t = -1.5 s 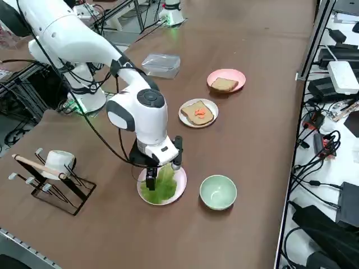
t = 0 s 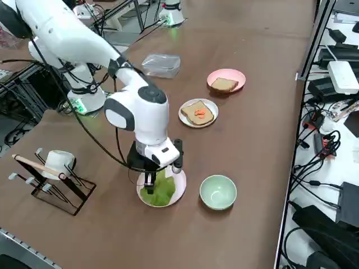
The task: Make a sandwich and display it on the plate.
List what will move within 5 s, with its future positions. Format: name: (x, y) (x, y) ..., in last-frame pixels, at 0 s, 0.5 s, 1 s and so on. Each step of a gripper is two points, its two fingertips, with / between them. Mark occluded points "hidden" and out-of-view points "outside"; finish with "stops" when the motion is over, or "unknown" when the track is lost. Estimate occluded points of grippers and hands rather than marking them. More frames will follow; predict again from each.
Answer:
green lettuce leaf: (158, 187) (176, 162) (194, 136) (203, 120) (204, 112) (205, 106) (204, 107) (203, 108) (202, 109) (201, 110) (200, 111)
gripper: (151, 190)/(151, 189) (167, 161)/(167, 160) (188, 134)/(188, 134) (198, 116)/(199, 116) (198, 107)/(199, 106) (200, 106)/(200, 106) (200, 107)/(200, 107) (200, 108)/(199, 108) (199, 110)/(199, 110) (200, 112)/(197, 107) (202, 109)/(197, 100)

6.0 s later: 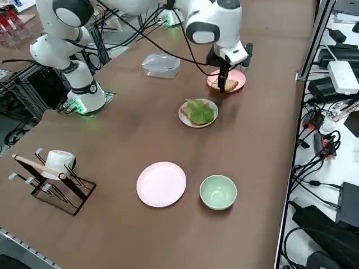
plain bread slice: (224, 85) (224, 85) (224, 85) (224, 85) (224, 86) (223, 87) (224, 85) (224, 83) (219, 83) (214, 83) (208, 91)
gripper: (223, 92)/(227, 77) (227, 94)/(233, 79) (225, 95)/(231, 80) (222, 96)/(228, 82) (223, 95)/(227, 85) (223, 93)/(224, 91) (223, 92)/(223, 90) (224, 87)/(224, 86) (224, 82)/(225, 80) (216, 84)/(216, 82) (208, 94)/(208, 92)

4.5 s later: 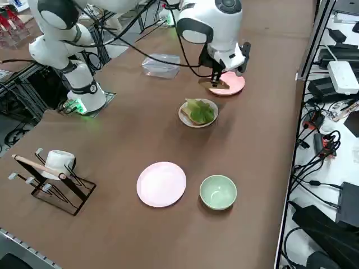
plain bread slice: (214, 83) (208, 91) (203, 99) (199, 102) (199, 100) (199, 99) (199, 101) (199, 102) (199, 103) stops
gripper: (216, 84)/(216, 82) (208, 94)/(208, 92) (205, 103)/(205, 101) (206, 101)/(206, 99) (204, 100)/(204, 98) (202, 97)/(202, 95) (200, 101)/(199, 99) (200, 102)/(199, 100) (202, 105)/(202, 102) (207, 112)/(201, 96) (209, 112)/(202, 94)

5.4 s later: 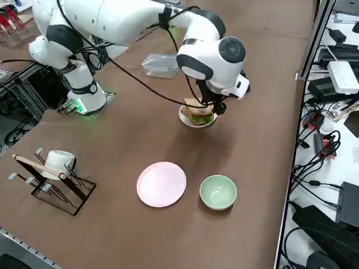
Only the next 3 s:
gripper: (215, 112)/(208, 93) (222, 110)/(218, 88) (220, 88)/(222, 67) (205, 60)/(213, 42) (191, 56)/(202, 40) (175, 44)/(189, 31) (160, 35)/(175, 22)

